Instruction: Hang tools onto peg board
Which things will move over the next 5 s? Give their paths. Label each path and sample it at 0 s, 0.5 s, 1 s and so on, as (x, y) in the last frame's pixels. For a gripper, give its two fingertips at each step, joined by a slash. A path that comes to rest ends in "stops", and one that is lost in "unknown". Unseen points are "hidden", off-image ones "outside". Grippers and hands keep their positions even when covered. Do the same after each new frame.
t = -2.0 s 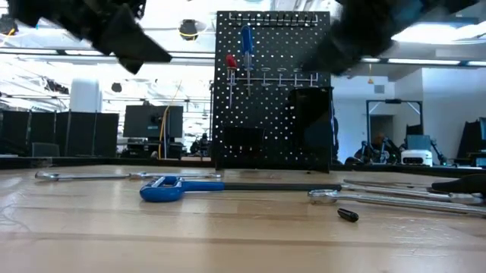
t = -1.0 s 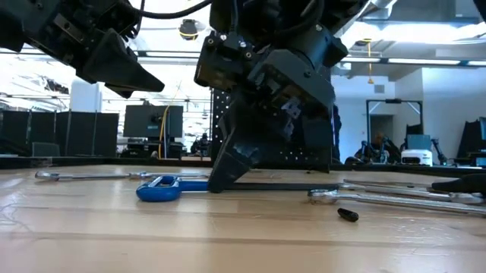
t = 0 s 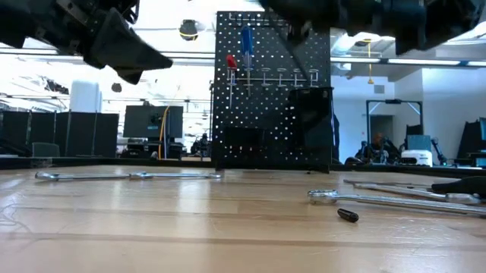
blue T-handle hex key: (272, 24) (280, 16) (288, 8) (290, 7) (285, 17) (267, 34) (244, 52) (242, 55) (257, 40) (278, 11) (276, 14)
robot's left gripper: (172, 61)/(172, 61) (246, 32)/(246, 26) (308, 31)/(314, 21) outside (311, 3)/(312, 2) (283, 78)/(283, 78) (233, 108)/(233, 108) (233, 107)/(233, 107) (229, 105)/(230, 108) (177, 116)/(180, 123) (172, 119)/(175, 126)
robot's right gripper: outside outside outside outside outside outside/(257, 5) (298, 5)/(294, 23) (250, 10)/(256, 23) (255, 28)/(257, 29) outside (277, 3)/(278, 4)

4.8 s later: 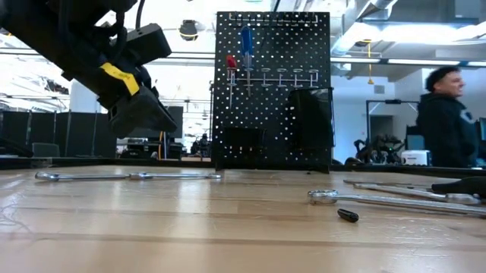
blue T-handle hex key: (277, 2) (273, 33) (274, 32) (275, 32) (275, 35) (273, 55) (270, 57) (263, 79) (254, 99) stops
black pegboard: (273, 91) (273, 91) (272, 91) (271, 91) (272, 91) (273, 90) (269, 91) (263, 92) stops
robot's left gripper: (172, 119)/(175, 126) (172, 119)/(175, 126) (173, 119)/(176, 126) (173, 119)/(176, 126) (173, 119)/(176, 126) (175, 118)/(178, 125) (175, 118)/(178, 125) (176, 118)/(179, 124) (175, 118)/(178, 124) (173, 115)/(176, 122) (179, 111)/(182, 119)
robot's right gripper: outside (276, 5)/(277, 6) (283, 5)/(284, 6) (278, 9)/(279, 10) (277, 11)/(278, 12) (274, 34)/(275, 35) (268, 37)/(270, 38) (262, 29)/(265, 31) (270, 12)/(277, 19) (296, 42)/(297, 45) (284, 62)/(285, 62)

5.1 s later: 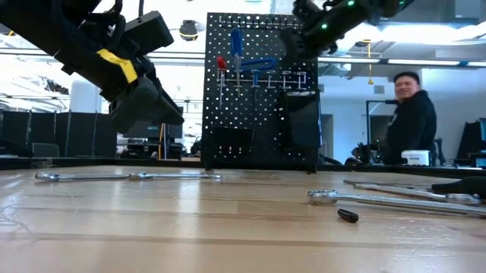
medium silver wrench: (418, 193) (418, 193) (418, 193) (418, 193) (418, 193) (403, 192) (389, 191) (377, 190) (377, 190) (377, 190) (373, 191)
robot's left gripper: (180, 112)/(182, 119) (179, 113)/(181, 120) (179, 113)/(181, 120) (179, 113)/(181, 120) (182, 113)/(185, 120) (188, 114)/(192, 120) stops
robot's right gripper: (280, 65)/(281, 65) (261, 56)/(261, 56) (270, 36)/(271, 36) (320, 58)/(320, 58) (381, 86)/(375, 87) outside outside outside outside outside outside

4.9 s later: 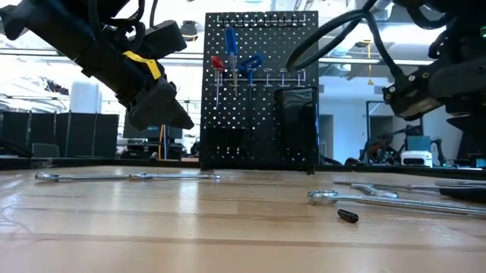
black-handled scissors: (436, 190) (429, 147) (373, 111) (334, 163) (329, 185) (317, 188) (351, 187) (357, 184) (362, 183) stops
medium silver wrench: (374, 191) (370, 192) (370, 192) (370, 192) (370, 192) (374, 193) (413, 194) (421, 195) (425, 195) stops
robot's right gripper: outside (430, 158)/(431, 159) (391, 38)/(389, 51) (387, 67)/(383, 90) (323, 154)/(338, 168) (329, 206)/(340, 211) (335, 161)/(347, 170) (342, 218)/(357, 217) (351, 171)/(355, 173) (351, 179)/(357, 181) (319, 167)/(333, 171)

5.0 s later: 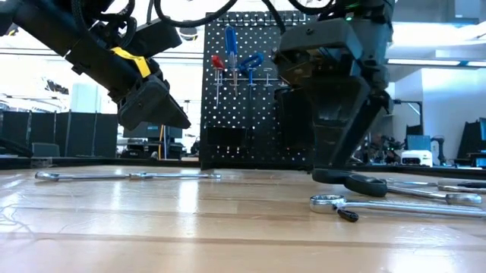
black-handled scissors: (363, 183) (357, 187) (350, 191) (350, 191) (340, 190) (360, 190) (379, 186) (390, 184) (387, 184) (411, 180) (390, 137)
robot's left gripper: (186, 117)/(189, 123) (186, 117)/(189, 123) (186, 117)/(189, 123) (185, 116)/(188, 123) (185, 116)/(187, 122) (185, 115)/(188, 122) (185, 116)/(188, 122) (185, 116)/(188, 122) (185, 116)/(187, 122) (192, 114)/(195, 120) (257, 59)/(250, 73)
robot's right gripper: (319, 167)/(333, 171) (297, 171)/(299, 186) (375, 157)/(383, 168) (316, 165)/(344, 181) (329, 205)/(352, 212) (362, 209)/(368, 209) (422, 194)/(421, 185) (381, 154)/(396, 154) (397, 203)/(409, 199) (427, 200)/(425, 196) (436, 150)/(429, 150)

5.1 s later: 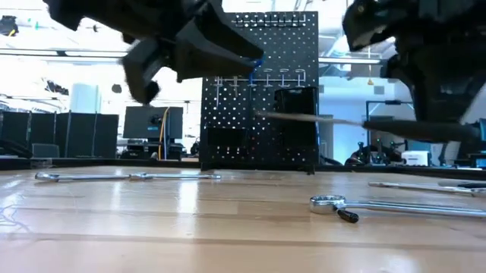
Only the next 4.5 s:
black-handled scissors: (384, 127) (323, 102) (324, 98) (325, 94) (327, 80) (311, 90) (257, 48) (204, 6) (198, 4) (192, 2)
robot's left gripper: (262, 57)/(255, 71) (270, 96)/(261, 118) (267, 112)/(267, 113) (266, 115)/(266, 115) (268, 118)/(268, 118) (262, 116)/(262, 116) (219, 49)/(219, 49) (212, 30)/(212, 30) (207, 9)/(207, 9) (207, 10)/(207, 10)
robot's right gripper: (427, 144)/(420, 144) (364, 124)/(359, 127) (358, 121)/(354, 125) (356, 116)/(347, 124) (367, 78)/(355, 89) (389, 7)/(374, 17) (348, 104)/(348, 108) outside/(258, 8) outside outside

